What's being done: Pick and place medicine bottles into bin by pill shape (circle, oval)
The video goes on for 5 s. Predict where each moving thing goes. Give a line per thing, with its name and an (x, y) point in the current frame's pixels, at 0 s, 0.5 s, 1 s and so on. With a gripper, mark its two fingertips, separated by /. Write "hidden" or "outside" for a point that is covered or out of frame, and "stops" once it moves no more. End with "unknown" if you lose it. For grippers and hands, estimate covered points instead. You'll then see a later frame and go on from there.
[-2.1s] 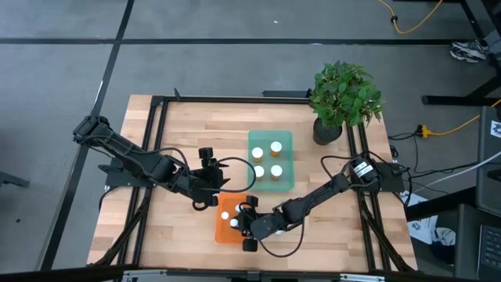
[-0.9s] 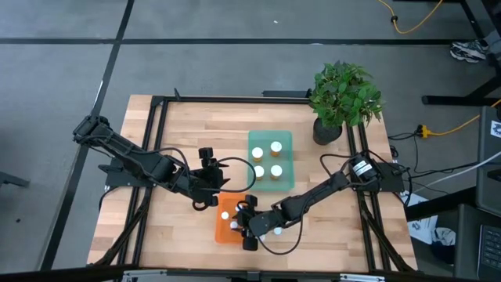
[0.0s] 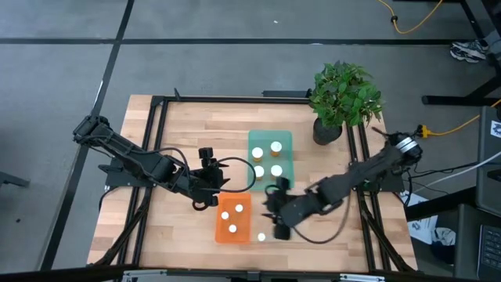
robot's left gripper: (229, 166)/(230, 177) (229, 166)/(230, 177) (221, 159)/(222, 170) (203, 142)/(205, 152) (196, 137)/(198, 147) stops
robot's right gripper: (261, 214)/(262, 204) (293, 231)/(294, 221) (291, 239)/(292, 229) (291, 239)/(292, 228) (292, 238)/(292, 228) (292, 239)/(292, 228) (291, 240)/(292, 225) (291, 233)/(293, 218) (279, 238)/(278, 222) (276, 238)/(274, 223) (274, 232)/(274, 224)

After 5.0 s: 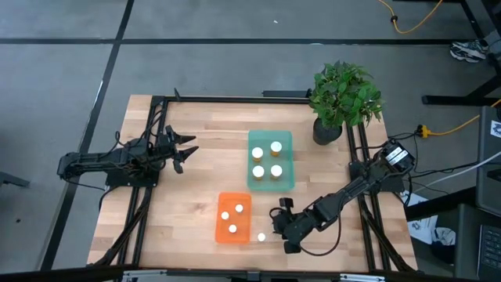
small white-capped medicine bottle: (277, 230) hidden (248, 204) (239, 202) (232, 201) stops
robot's right gripper: (274, 232)/(274, 224) (271, 222)/(271, 215) (246, 208)/(245, 201) (231, 205)/(231, 199) stops

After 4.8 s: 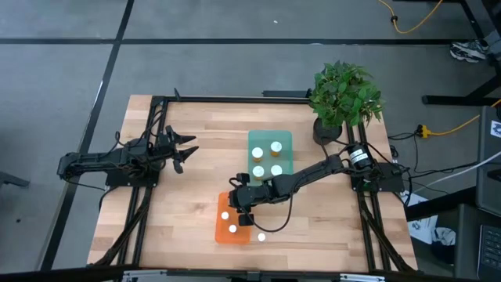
robot's right gripper: (230, 205)/(230, 198) (230, 205)/(229, 198) (228, 205)/(228, 198) (230, 206)/(229, 199) (229, 209)/(229, 197) (226, 211)/(226, 196) (248, 210)/(251, 194) (278, 233)/(278, 217) (266, 243)/(264, 228) (263, 244)/(260, 231) (262, 242)/(260, 232)

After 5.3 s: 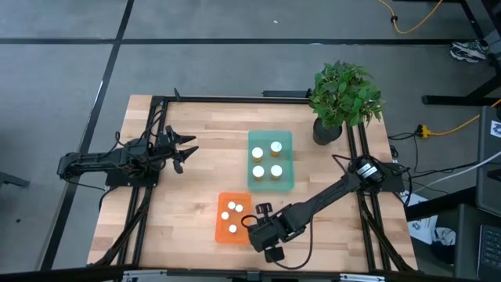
robot's right gripper: (261, 238)/(259, 231) (254, 226)/(253, 219) (244, 218)/(243, 211) (245, 220)/(243, 213) (245, 219)/(243, 213) (246, 223)/(244, 217) (243, 225)/(241, 219) stops

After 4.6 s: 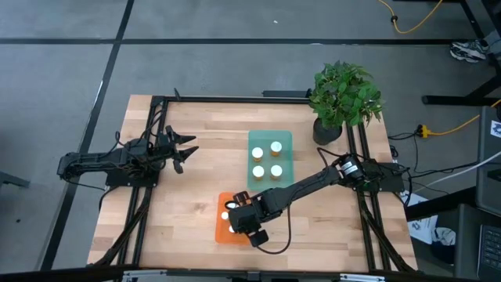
robot's right gripper: (243, 226)/(240, 220) (243, 228)/(240, 218) (240, 226)/(236, 216) (245, 228)/(241, 217) (270, 208)/(268, 196) (303, 182)/(301, 171) (312, 167)/(311, 157) (312, 161)/(313, 152) stops

